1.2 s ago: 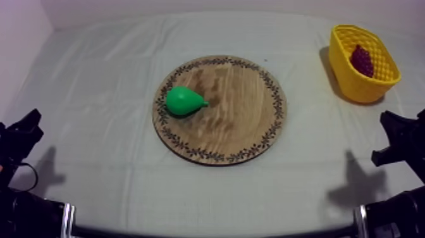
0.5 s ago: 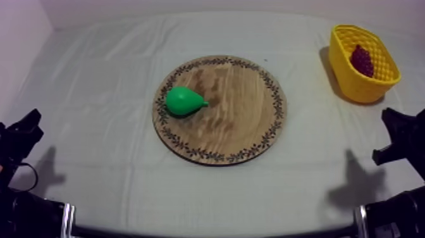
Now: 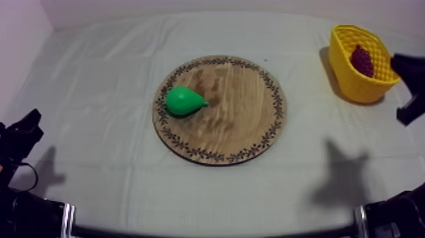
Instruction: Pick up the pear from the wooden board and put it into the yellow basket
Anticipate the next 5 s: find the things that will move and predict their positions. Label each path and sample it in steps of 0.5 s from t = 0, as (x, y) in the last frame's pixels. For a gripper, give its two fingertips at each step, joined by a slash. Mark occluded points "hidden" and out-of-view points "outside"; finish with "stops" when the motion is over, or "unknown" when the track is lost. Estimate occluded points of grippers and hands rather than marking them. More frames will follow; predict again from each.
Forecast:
green toy pear: (184, 101) (184, 101) (184, 101) (184, 101) (184, 101) (184, 101) (184, 101) (184, 101) (184, 101) (185, 92) (217, 52)
robot's right gripper: (396, 61)/(396, 60) (336, 7)/(336, 7) outside (199, 48)/(199, 48) (190, 64)/(191, 59) (182, 82)/(189, 44) (184, 93)/(189, 50) (188, 109)/(193, 71) (186, 115)/(191, 81) (188, 105)/(190, 82) (207, 58)/(213, 35)

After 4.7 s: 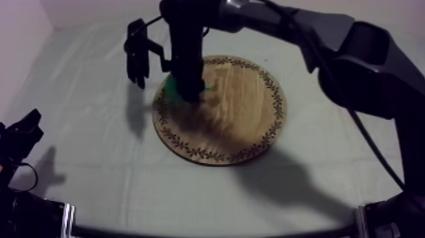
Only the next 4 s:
green toy pear: (185, 86) (238, 29) (315, 1) (359, 25) (366, 63) (361, 74) stops
robot's right gripper: (190, 94)/(193, 71) (229, 33)/(239, 11) (308, 3)/outside (364, 21)/(384, 18) (359, 51)/(383, 50) (362, 37)/(388, 34) (387, 35)/(410, 29) (385, 100)/(402, 90) (386, 117)/(389, 116)

